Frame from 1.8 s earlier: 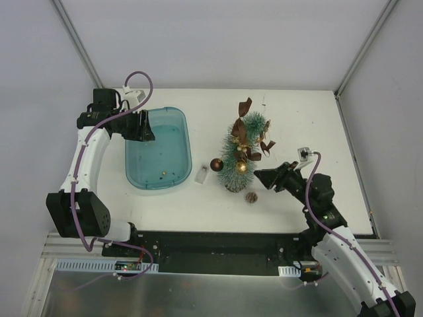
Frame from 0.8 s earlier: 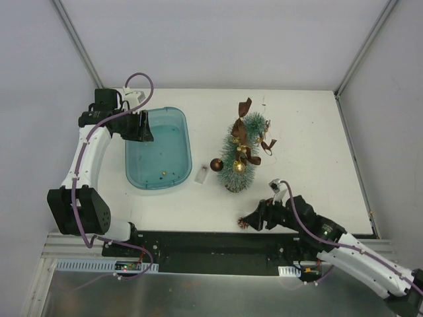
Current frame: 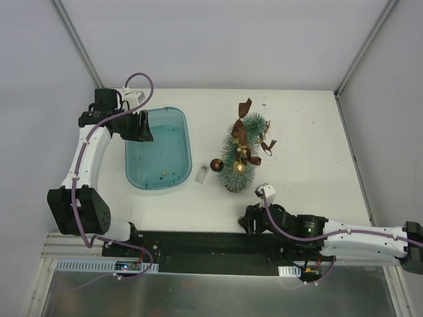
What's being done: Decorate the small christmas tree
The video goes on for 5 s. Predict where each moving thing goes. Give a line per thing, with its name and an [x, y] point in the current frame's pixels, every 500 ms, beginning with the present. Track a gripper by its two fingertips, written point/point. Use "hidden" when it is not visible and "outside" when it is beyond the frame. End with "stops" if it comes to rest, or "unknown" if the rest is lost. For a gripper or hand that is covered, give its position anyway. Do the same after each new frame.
brown pine cone: [243, 223] [243, 223] [247, 211] [247, 211] hidden hidden hidden [257, 192] [271, 185] [276, 175] [269, 162]
left gripper: [153, 140]/[150, 141] [153, 141]/[150, 143] [153, 141]/[149, 143] [153, 142]/[149, 144] [153, 143]/[149, 144] [153, 143]/[149, 144] [153, 142]/[150, 144] [154, 142]/[151, 143] [165, 139]/[163, 140] [175, 135]/[172, 136] [179, 132]/[176, 134]
right gripper: [242, 219]/[246, 228] [245, 217]/[243, 229] [246, 217]/[244, 225] [248, 209]/[246, 220] [246, 205]/[246, 218] [245, 205]/[244, 216] [248, 202]/[247, 210] [257, 191]/[256, 198] [272, 183]/[271, 189] [278, 172]/[276, 178] [271, 158]/[270, 165]

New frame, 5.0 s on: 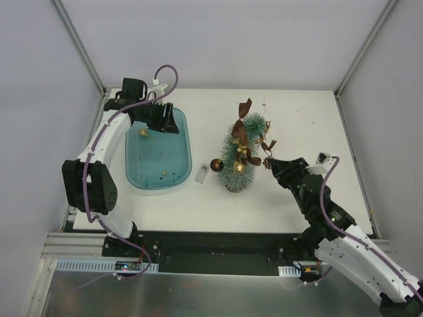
brown pine cone: [269, 162] [266, 160] [265, 161] [263, 162] [259, 164] [258, 165] [257, 166] [256, 166] [255, 169] hidden hidden
left gripper: [178, 132]/[176, 133] [182, 136]/[180, 137] [182, 136]/[180, 138] [182, 137]/[180, 138] [182, 137]/[179, 138] [188, 137]/[185, 139] [202, 139]/[199, 140] [215, 145]/[212, 146] [219, 147]/[216, 148] stops
right gripper: [271, 158]/[270, 165] [269, 157]/[268, 162] [267, 158]/[267, 164] [265, 159]/[265, 165] [261, 160]/[261, 166] [260, 161]/[260, 167] [260, 162]/[260, 168] [258, 162]/[258, 168] [257, 165]/[257, 171] [255, 167]/[256, 172] [253, 169]/[255, 173]

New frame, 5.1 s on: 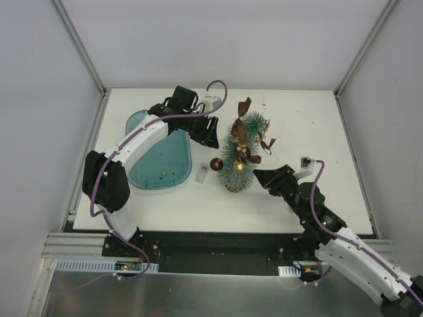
small gold bauble: hidden hidden [143, 133] [143, 133] hidden hidden [167, 125] [169, 125] stops
left gripper: [219, 147]/[216, 149] [210, 141]/[204, 142] [187, 133]/[175, 133] [162, 132]/[149, 132] [155, 139]/[141, 137] [154, 136]/[142, 134] [158, 136]/[145, 135] [167, 131]/[153, 129] [172, 126]/[163, 125] [169, 129]/[164, 129] [167, 133]/[164, 133]
right gripper: [253, 170]/[254, 174] [272, 174]/[272, 183] [280, 173]/[277, 182] [282, 175]/[281, 186] [279, 174]/[279, 187] [276, 174]/[277, 188] [274, 175]/[276, 189] stops

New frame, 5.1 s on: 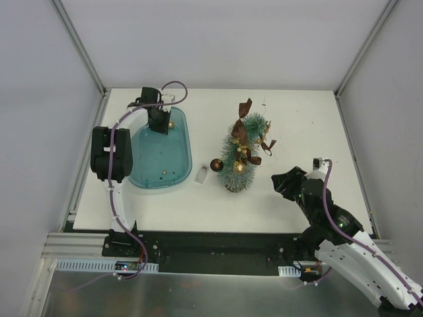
small gold bauble: [171, 125] hidden [171, 124] [171, 124] hidden hidden hidden [190, 192] [191, 201] [192, 204] [192, 207]
left gripper: [167, 134]/[164, 133] [174, 130]/[164, 129] [175, 126]/[165, 124] [175, 126]/[166, 124] [173, 130]/[166, 129] [172, 147]/[166, 149] [184, 179]/[178, 183] [191, 193]/[186, 198] [194, 201]/[188, 207] [196, 203]/[190, 209] [193, 193]/[182, 200]
right gripper: [272, 176]/[274, 190] [270, 175]/[274, 190] [268, 174]/[272, 190] [269, 174]/[273, 190] [269, 175]/[274, 190] [269, 175]/[274, 191] [270, 177]/[276, 193] [273, 178]/[278, 195] [274, 180]/[280, 197] [274, 180]/[279, 197] [259, 188]/[264, 204]

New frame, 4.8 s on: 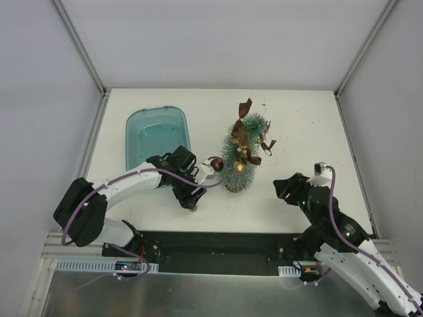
small gold bauble: [192, 207] [192, 207] [192, 207] hidden hidden hidden [243, 199] [252, 197] [262, 186] [265, 171] [262, 169]
left gripper: [199, 202]/[188, 209] [183, 176]/[170, 183] [169, 160]/[155, 166] [165, 159]/[151, 166] [165, 159]/[151, 166] [165, 159]/[151, 166] [166, 159]/[152, 165] [167, 159]/[152, 165] [168, 160]/[153, 167] stops
right gripper: [273, 181]/[278, 197] [233, 201]/[237, 218] [194, 210]/[199, 227] [192, 203]/[182, 215] [192, 201]/[183, 209] [198, 201]/[192, 207] [232, 200]/[225, 206] [255, 197]/[248, 203] [264, 187]/[256, 193] [266, 173]/[259, 177] [264, 171]/[257, 175]

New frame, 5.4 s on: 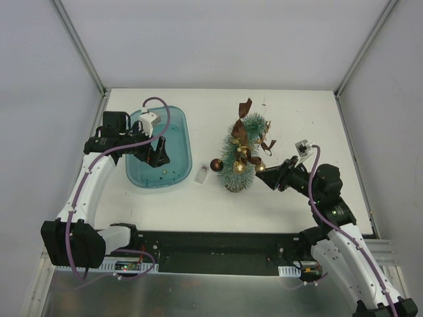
small gold bauble: [260, 168] [261, 167] [262, 166] [263, 163] [264, 162] [265, 159] [266, 158] [265, 158] [262, 158] [261, 161] [260, 165]
right gripper: [262, 170]/[256, 174] [263, 169]/[256, 173] [263, 168]/[257, 172] [265, 165]/[258, 169] [265, 164]/[259, 167] [266, 162]/[259, 165] [267, 161]/[261, 164] [266, 161]/[260, 164] [263, 160]/[258, 163] [263, 163]/[257, 167] [262, 167]/[256, 170]

